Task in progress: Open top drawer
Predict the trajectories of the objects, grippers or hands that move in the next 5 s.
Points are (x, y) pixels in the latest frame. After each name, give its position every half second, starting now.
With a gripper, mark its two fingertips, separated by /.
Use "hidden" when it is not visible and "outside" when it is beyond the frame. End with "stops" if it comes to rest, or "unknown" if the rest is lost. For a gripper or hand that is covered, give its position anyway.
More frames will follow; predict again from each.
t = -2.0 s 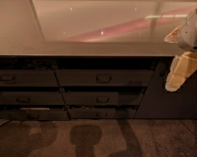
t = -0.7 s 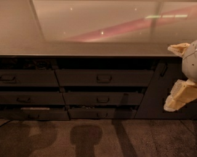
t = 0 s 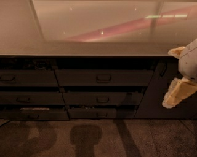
robot gripper: (169, 53)/(165, 106) (167, 66)/(163, 106) (166, 71)/(163, 107) (162, 71)/(166, 108) (159, 72)/(172, 110) (157, 71)/(170, 110) (154, 72)/(166, 113) (154, 72)/(165, 112) (156, 70)/(165, 106) (161, 68)/(166, 98) (155, 69)/(161, 98)

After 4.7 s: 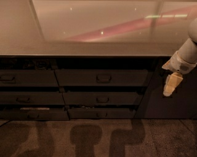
robot gripper: (162, 67)/(166, 95) (152, 69)/(158, 99) (142, 71)/(150, 103) (136, 73)/(146, 106) (139, 75)/(150, 107) (141, 77)/(153, 109) (142, 77)/(154, 112) (141, 79)/(154, 116) (141, 79)/(153, 115) (141, 71)/(151, 105) (142, 66)/(151, 98)

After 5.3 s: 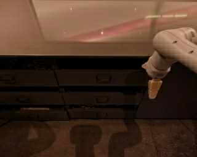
robot gripper: (142, 66)/(152, 98) (142, 66)/(152, 98) (141, 65)/(153, 97) (142, 65)/(154, 96) (145, 64)/(155, 94) (142, 65)/(153, 95) (133, 69)/(146, 97) (133, 69)/(146, 97) (136, 69)/(151, 97) (134, 67)/(149, 94) (135, 65)/(150, 92)

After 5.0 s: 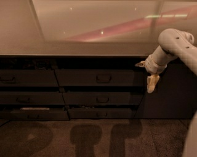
robot gripper: (135, 65)/(150, 92) (137, 64)/(151, 90) (138, 63)/(153, 91) (139, 64)/(154, 92) (137, 65)/(153, 92) (136, 66)/(151, 92) (136, 66)/(151, 91) (137, 67)/(152, 93) (139, 71)/(156, 97) (139, 69)/(156, 95) (140, 68)/(156, 93)

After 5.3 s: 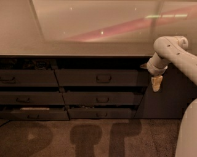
robot gripper: (140, 67)/(155, 91) (141, 67)/(156, 92) (141, 68)/(157, 94) (140, 70)/(156, 96) (138, 71)/(155, 98) (138, 67)/(153, 93) (139, 65)/(154, 90) (140, 68)/(155, 94) (140, 69)/(155, 94) (139, 69)/(153, 92) (139, 69)/(147, 87)

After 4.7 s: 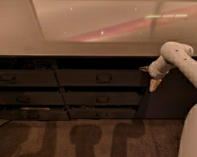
dark gray drawer: (104, 75) (104, 75) (104, 75) (104, 75) (104, 75) (104, 76) (104, 78) (104, 77) (104, 78) stops
robot gripper: (139, 69)/(151, 91) (139, 69)/(146, 85) (139, 69)/(143, 80) (139, 69)/(143, 80) (139, 69)/(143, 80) (140, 70)/(144, 80) (141, 72)/(145, 80) (141, 72)/(145, 80) (141, 72)/(145, 81) (141, 73)/(145, 81) (142, 73)/(146, 82)

